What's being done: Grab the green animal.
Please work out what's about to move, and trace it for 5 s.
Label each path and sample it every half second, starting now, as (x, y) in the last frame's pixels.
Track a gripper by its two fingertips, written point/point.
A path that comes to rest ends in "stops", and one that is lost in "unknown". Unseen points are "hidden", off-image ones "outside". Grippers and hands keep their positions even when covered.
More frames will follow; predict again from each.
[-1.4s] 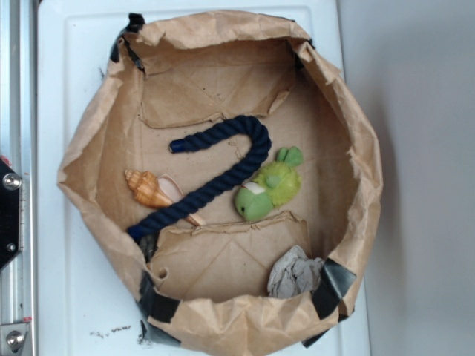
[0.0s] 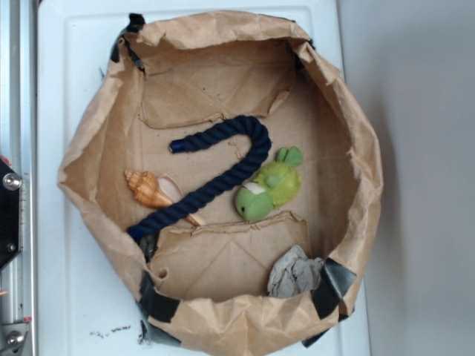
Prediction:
black robot gripper: outside (271, 226)/(256, 119) (306, 226)/(293, 121) (323, 226)/(312, 122) (310, 226)/(297, 119) (254, 209)/(249, 105) (254, 215)/(249, 109) (254, 221)/(249, 114) (273, 221)/(263, 115) (282, 222)/(270, 124) (284, 219)/(276, 145)

